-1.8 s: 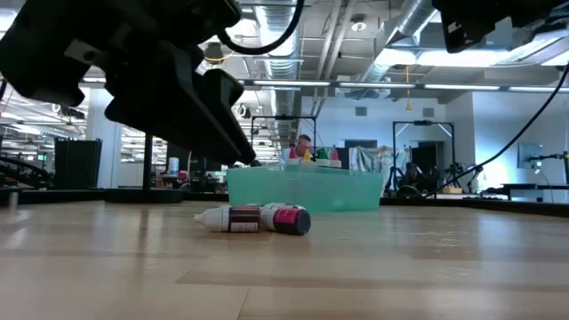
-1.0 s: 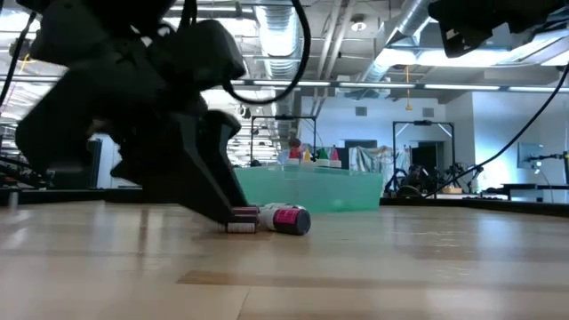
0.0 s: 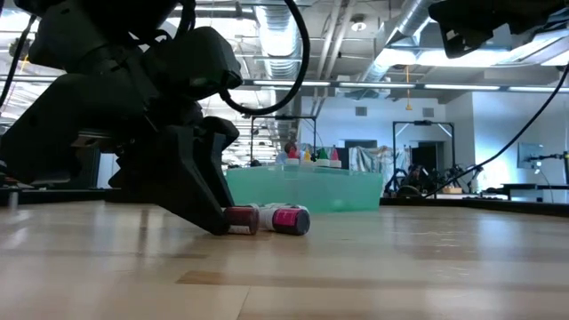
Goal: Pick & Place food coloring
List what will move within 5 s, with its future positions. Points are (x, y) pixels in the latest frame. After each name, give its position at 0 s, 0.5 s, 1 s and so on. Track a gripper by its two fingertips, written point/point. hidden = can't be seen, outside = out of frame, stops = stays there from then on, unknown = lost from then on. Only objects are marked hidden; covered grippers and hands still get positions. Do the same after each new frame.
red food coloring bottle: (230, 220) (265, 188) (289, 142) (292, 134) (282, 148) (278, 155) (277, 156) (276, 157) (275, 157) hidden hidden
robot's left gripper: (230, 229)/(223, 234) (265, 194)/(258, 197) (288, 132)/(284, 138) (290, 133)/(289, 137) (272, 152)/(271, 156) (274, 154)/(274, 157) (272, 156)/(271, 159) (272, 156)/(271, 159) (270, 155)/(269, 160) (268, 155)/(268, 160) (284, 141)/(283, 146)
robot's right gripper: outside/(432, 11) (453, 0)/(433, 16) (453, 0)/(433, 16) (453, 0)/(433, 16) (453, 0)/(433, 17) (433, 32)/(416, 45) (424, 35)/(409, 47) (424, 35)/(410, 47) (424, 35)/(410, 47) (424, 35)/(410, 47) (427, 48)/(412, 59)

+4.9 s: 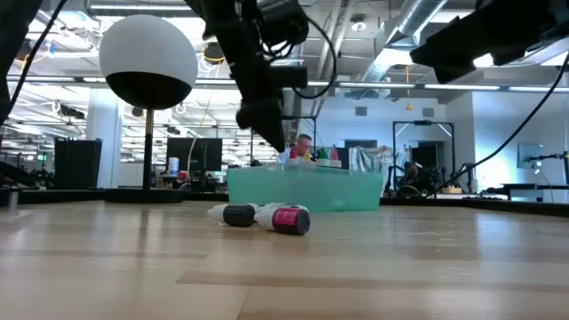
robot's left gripper: (281, 145)/(281, 151) (276, 85)/(274, 86) (227, 52)/(225, 48) (219, 55)/(219, 47) (228, 54)/(221, 45) (229, 75)/(220, 67) (225, 49)/(213, 36) (239, 34)/(228, 21) (212, 10)/outside (187, 64)/(169, 51) (158, 95)/(140, 87)
robot's right gripper: (427, 47)/(412, 57) (427, 50)/(413, 60) (418, 41)/(405, 51) (395, 37)/(387, 49) (390, 44)/(383, 55) (391, 47)/(384, 58) (392, 50)/(385, 60) (393, 46)/(385, 57) stops

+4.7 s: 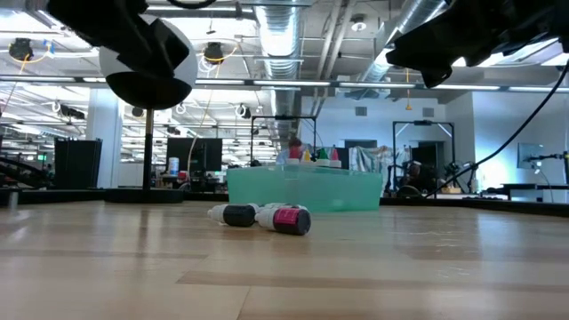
black food coloring bottle: (234, 215) (234, 215) (234, 215) (234, 215) (234, 215) (234, 215) (234, 215) (234, 215) (234, 215) (230, 214) (233, 178)
robot's left gripper: (169, 76)/(150, 62) (148, 119)/(128, 113) (212, 178)/(197, 185) (241, 188)/(228, 193) (240, 216)/(227, 224) (236, 220)/(224, 227) (236, 220)/(223, 227) (234, 222)/(222, 228) (233, 222)/(222, 228) (228, 224)/(221, 228) (220, 188)/(214, 191)
robot's right gripper: (394, 47)/(386, 58) (396, 48)/(387, 59) (397, 51)/(388, 62) (398, 55)/(389, 65) (399, 59)/(390, 69) stops

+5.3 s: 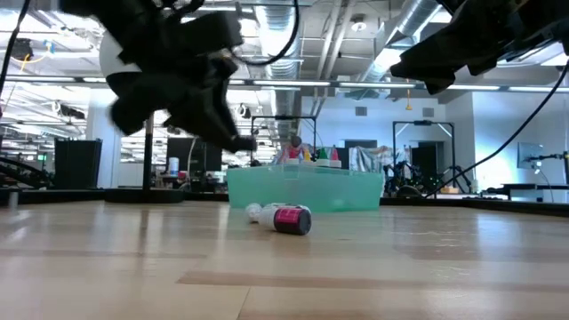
black food coloring bottle: (238, 143) (270, 120) (263, 140) (270, 151) (274, 164) hidden hidden hidden hidden hidden hidden
robot's left gripper: (240, 146)/(236, 150) (270, 120)/(268, 125) (262, 140)/(261, 143) (266, 149)/(265, 153) (274, 162)/(272, 165) (272, 171)/(269, 174) (275, 165)/(269, 171) (273, 150)/(269, 154) (291, 72)/(286, 70) (259, 30)/(252, 24) outside
robot's right gripper: (400, 62)/(391, 72) (400, 62)/(391, 72) (400, 62)/(391, 72) (399, 61)/(391, 71) (401, 65)/(392, 75) (401, 67)/(393, 76) (401, 67)/(393, 77) (404, 74)/(395, 83) (400, 85)/(393, 93) stops

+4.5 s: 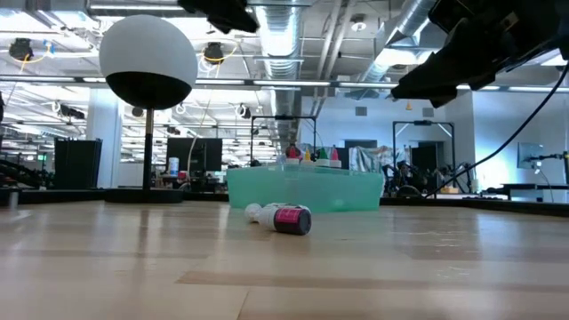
green food coloring bottle: (261, 212) (261, 212) (261, 212) (261, 212) (261, 212) (261, 212) (261, 212) (259, 213) (255, 213) (250, 214) (248, 214)
robot's left gripper: (256, 29)/(249, 23) outside outside outside (209, 17)/(195, 7) (255, 140)/(246, 144) (262, 175)/(254, 180) (255, 211)/(250, 216) (248, 217)/(241, 222) (231, 226)/(222, 229) (219, 230)/(210, 232)
robot's right gripper: (400, 86)/(393, 94) (398, 85)/(391, 93) (395, 85)/(389, 93) (392, 79)/(386, 88) (389, 66)/(383, 76) (389, 66)/(383, 76) (389, 67)/(383, 77) (390, 71)/(384, 80) stops

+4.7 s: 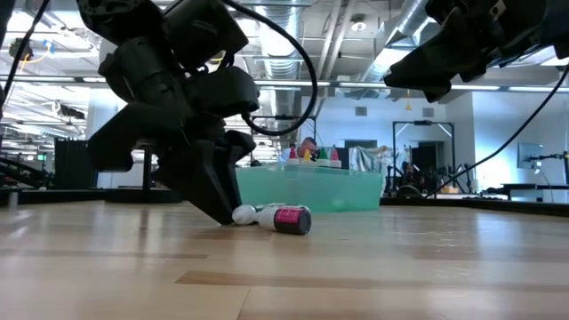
green food coloring bottle: (249, 214) (248, 214) (247, 214) (246, 213) (247, 213) (250, 213) (250, 213) (250, 214) (251, 214) (252, 214) (255, 201)
robot's left gripper: (223, 229)/(214, 232) (227, 224)/(217, 226) (263, 173)/(254, 177) (262, 185)/(250, 191) (267, 197)/(253, 205) (260, 207)/(246, 216) (252, 213)/(238, 220) (250, 215)/(237, 221) (258, 228)/(245, 234) (264, 232)/(253, 237) (261, 232)/(256, 235)

